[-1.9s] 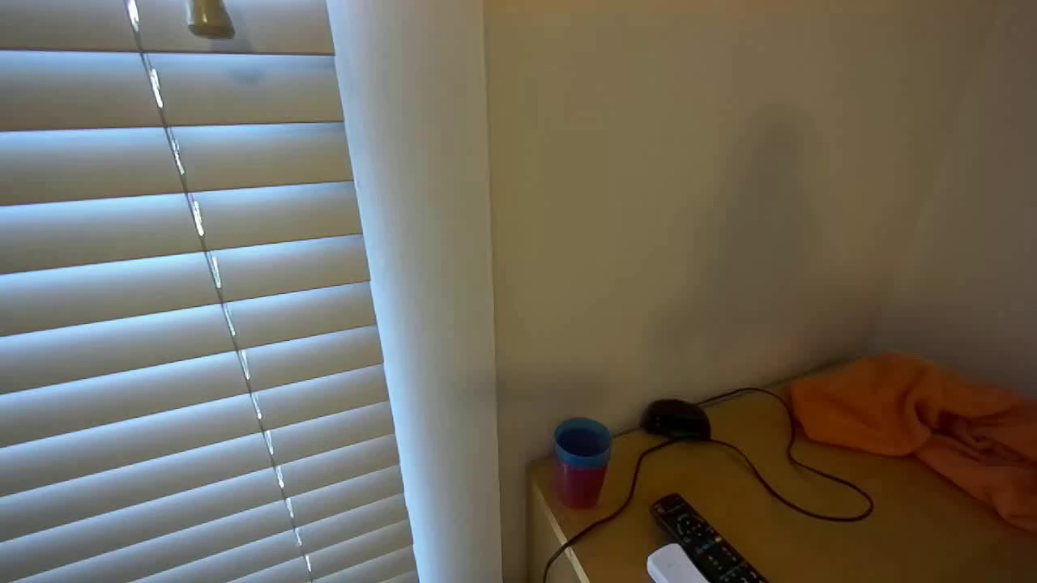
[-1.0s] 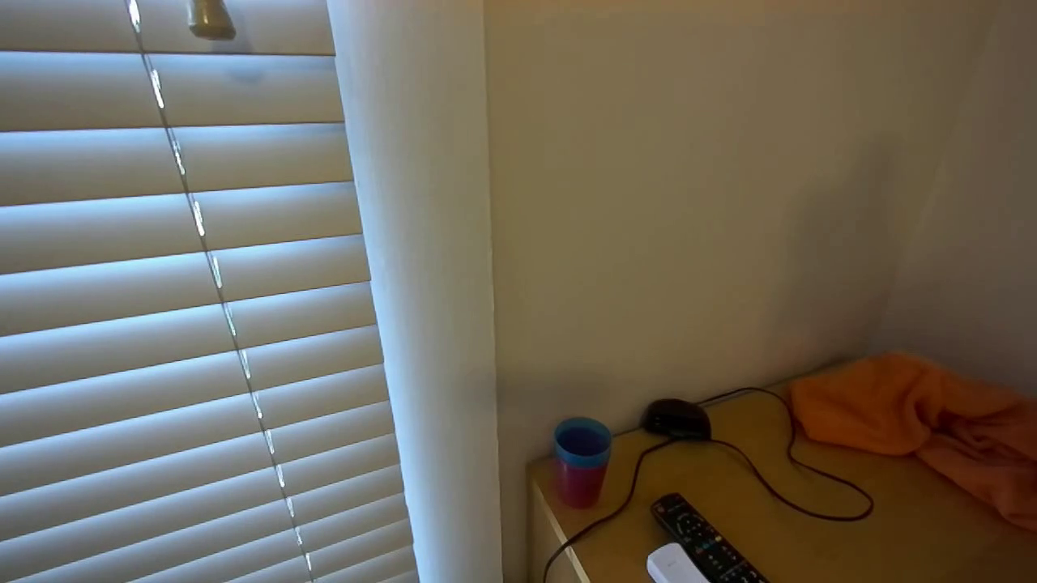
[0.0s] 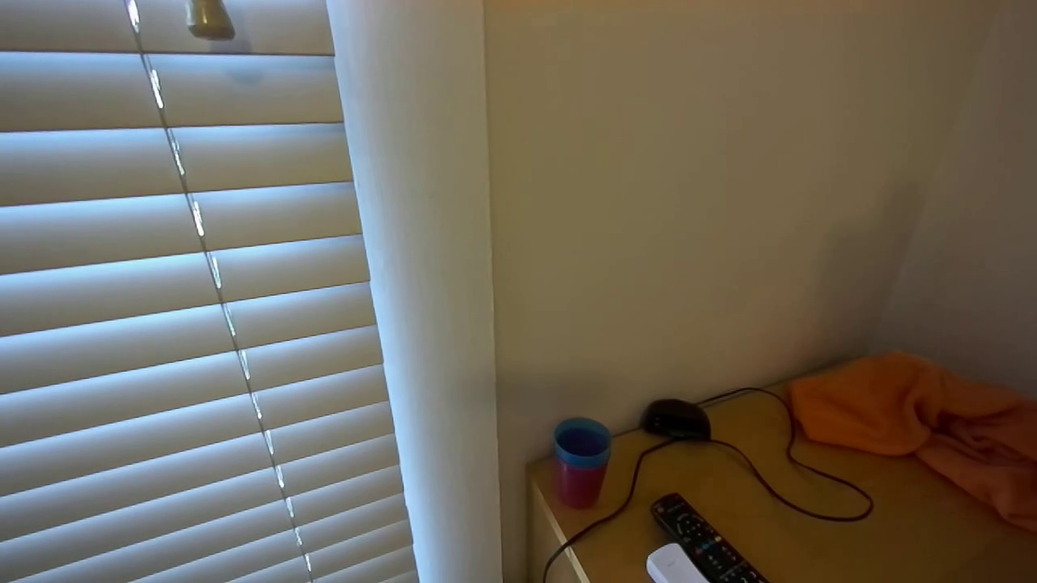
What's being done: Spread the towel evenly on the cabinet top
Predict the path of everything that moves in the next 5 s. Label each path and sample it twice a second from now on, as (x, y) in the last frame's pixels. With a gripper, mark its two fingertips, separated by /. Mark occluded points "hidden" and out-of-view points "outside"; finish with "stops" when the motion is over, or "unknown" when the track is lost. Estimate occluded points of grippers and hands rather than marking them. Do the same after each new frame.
orange towel: (940, 426) (940, 426) (940, 426) (940, 426) (940, 426) (940, 426) (933, 433) (935, 412) (953, 335) (977, 252) (995, 242)
gripper: outside outside outside/(1034, 342) (999, 352)/(941, 350) (967, 369)/(921, 368) (926, 370)/(907, 369) (931, 387)/(928, 386) (962, 311)/(959, 310) (1030, 148)/(1026, 148) outside outside

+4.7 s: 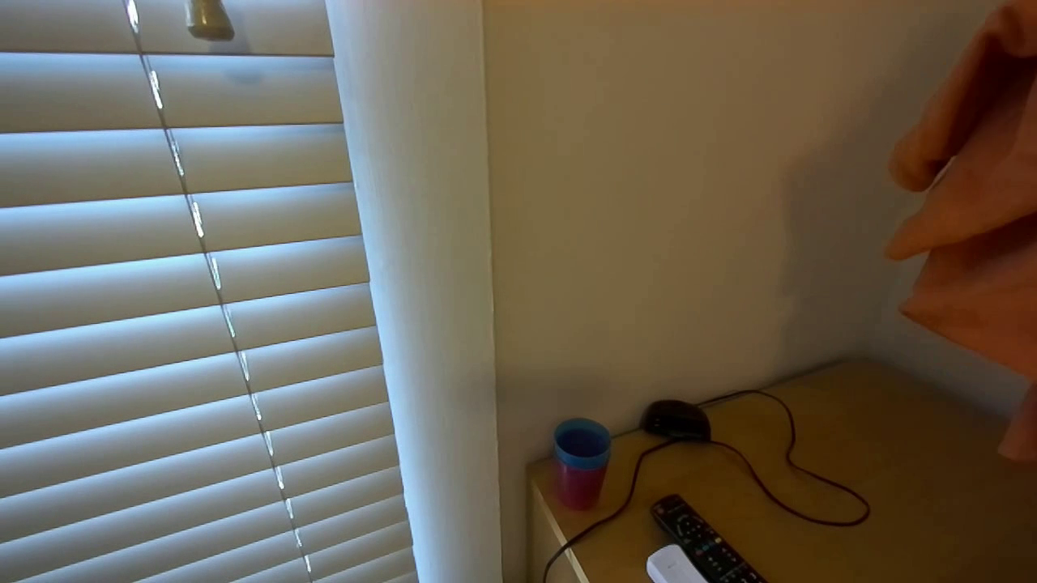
orange towel: (985, 227) (1000, 250) (1015, 273) (1015, 304) (954, 369) (890, 443) (868, 465) stops
gripper: outside outside outside outside (1000, 229)/(995, 227) (907, 353)/(894, 345) outside/(977, 355) outside outside outside outside

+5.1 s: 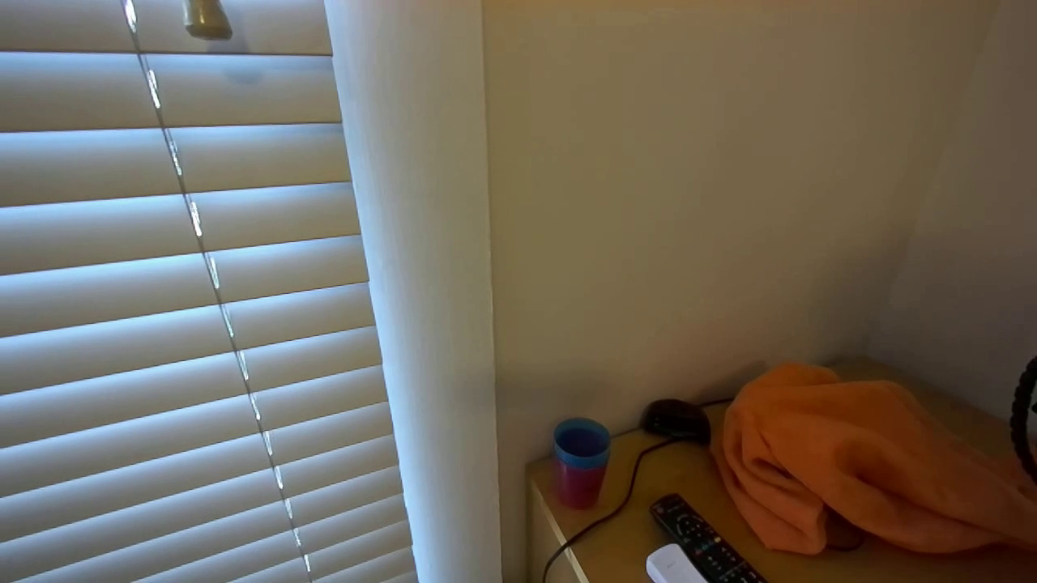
orange towel: (868, 465) (868, 465) (868, 465) (868, 465) (868, 465) (868, 465) (868, 465) (869, 464) (875, 454) (883, 440) (897, 416)

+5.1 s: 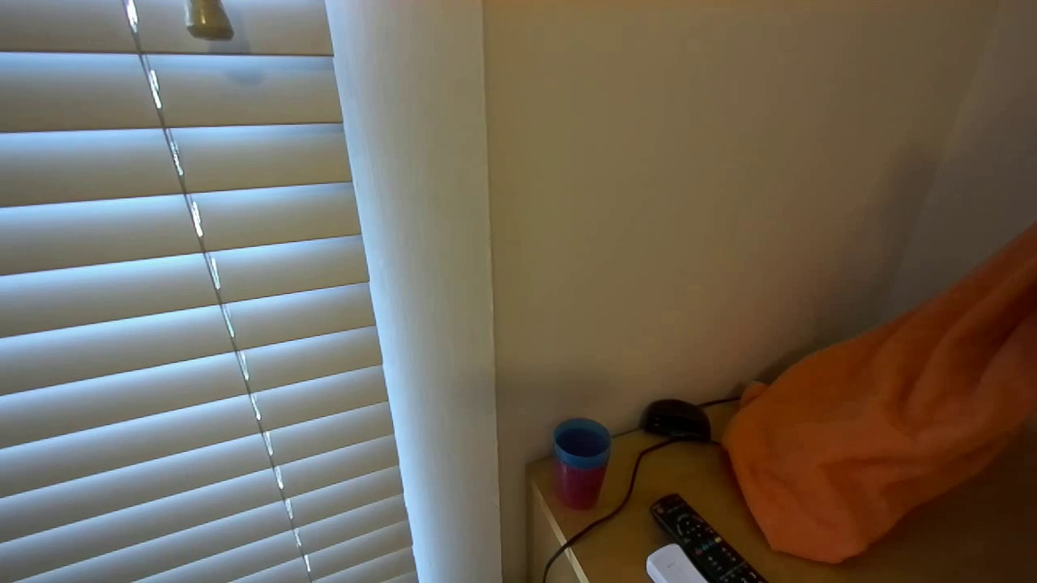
orange towel: (901, 410) (906, 438) (905, 462) (899, 473) stops
gripper: outside outside outside outside outside/(1035, 240) outside/(1012, 266) outside/(997, 306) (1034, 387)/(979, 365) (1035, 373)/(988, 362) (994, 360)/(980, 366) (964, 348)/(955, 360)

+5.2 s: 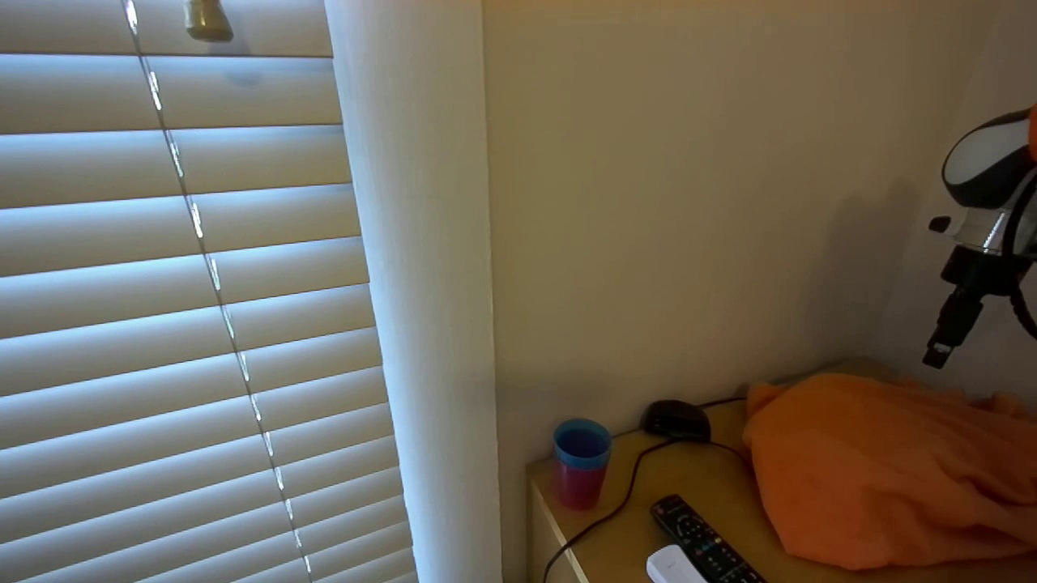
orange towel: (899, 473) (899, 473) (899, 473) (899, 472) (899, 466) (903, 462) (910, 467) (915, 481) (917, 494) stops
gripper: (940, 350)/(937, 366) (898, 374)/(905, 391) (882, 382)/(889, 396) (875, 390)/(876, 391) (876, 375)/(876, 376) (921, 345)/(922, 345) (1028, 365)/(1030, 366) outside outside outside outside

